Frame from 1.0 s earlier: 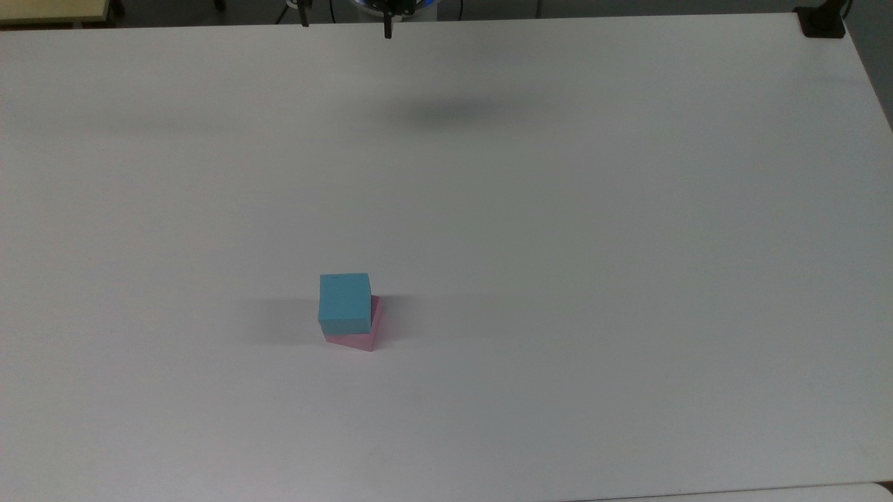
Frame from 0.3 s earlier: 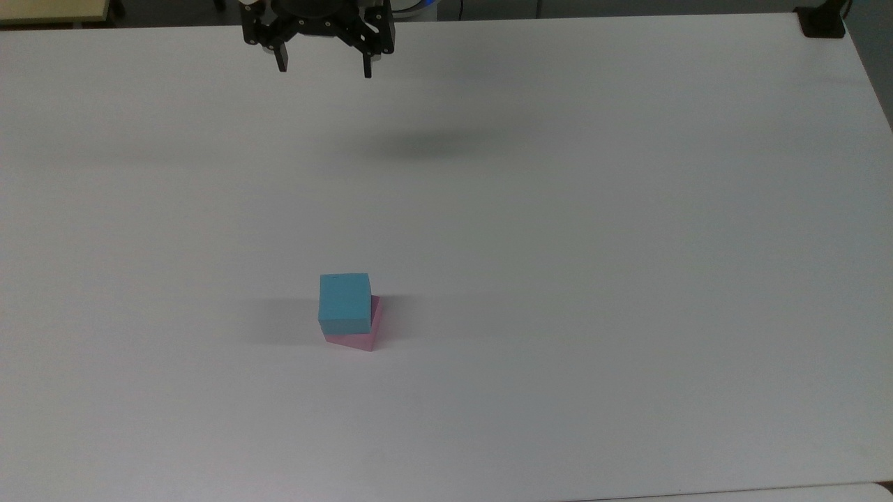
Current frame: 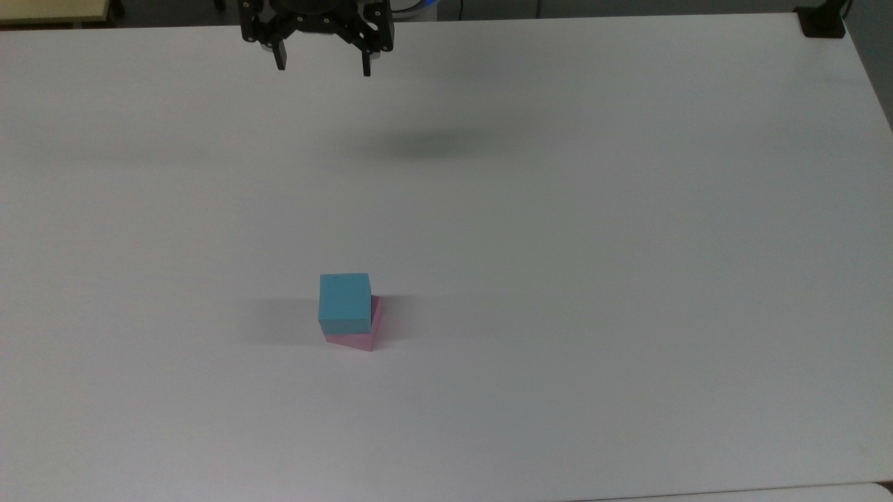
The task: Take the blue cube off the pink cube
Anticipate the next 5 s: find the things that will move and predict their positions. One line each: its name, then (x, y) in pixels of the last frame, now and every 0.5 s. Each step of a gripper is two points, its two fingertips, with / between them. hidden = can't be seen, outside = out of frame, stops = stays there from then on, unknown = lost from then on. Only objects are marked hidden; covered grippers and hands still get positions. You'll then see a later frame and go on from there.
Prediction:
blue cube: (345, 304) (345, 304) (345, 304) (345, 304) (340, 305) (290, 301) (191, 292) (149, 297) (128, 301) stops
gripper: (287, 66)/(364, 72) (300, 146)/(375, 150) (295, 250)/(368, 254) (299, 298)/(370, 302) (316, 306)/(357, 308) (287, 302)/(325, 306) (115, 275)/(154, 281) (103, 302)/(139, 307) (91, 303)/(161, 313) (115, 180)/(193, 195) (248, 32)/(327, 41)

